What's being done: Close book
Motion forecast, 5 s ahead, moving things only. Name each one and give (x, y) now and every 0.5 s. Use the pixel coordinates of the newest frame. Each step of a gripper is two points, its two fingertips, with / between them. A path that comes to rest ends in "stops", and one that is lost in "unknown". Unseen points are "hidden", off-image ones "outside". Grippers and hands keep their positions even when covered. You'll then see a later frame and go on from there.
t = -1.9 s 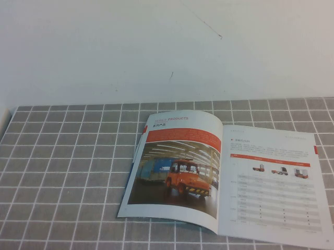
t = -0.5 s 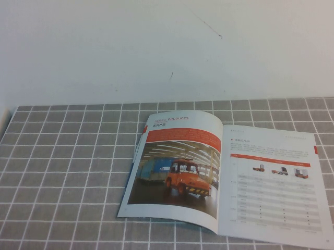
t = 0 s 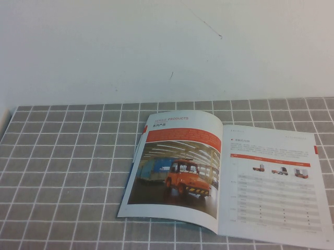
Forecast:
product brochure book: (223, 178) (223, 178) (223, 178) (223, 178) (223, 178) (223, 178) (223, 178) (234, 177) (253, 174) (269, 173) (273, 180)
left gripper: outside outside outside outside (114, 133)/(113, 140) (138, 137)/(136, 143) (142, 145)/(140, 151) (166, 141)/(164, 146) (204, 128)/(202, 135) (236, 110)/(234, 116) (246, 66)/(244, 73)
right gripper: outside outside outside outside outside (310, 170)/(314, 179) (302, 186)/(306, 196) (299, 190)/(304, 201) (300, 189)/(304, 198) (301, 187)/(305, 196) outside

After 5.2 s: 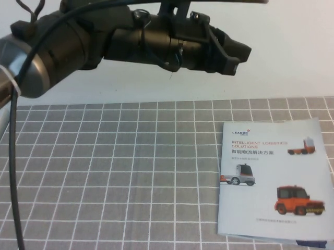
left gripper: (250, 49)/(247, 56) (168, 55)/(165, 63) (86, 62)/(83, 69) (50, 141)/(53, 147) (52, 196)/(58, 201) (54, 199)/(61, 203) (44, 207)/(51, 211) (14, 230)/(21, 233) outside outside outside

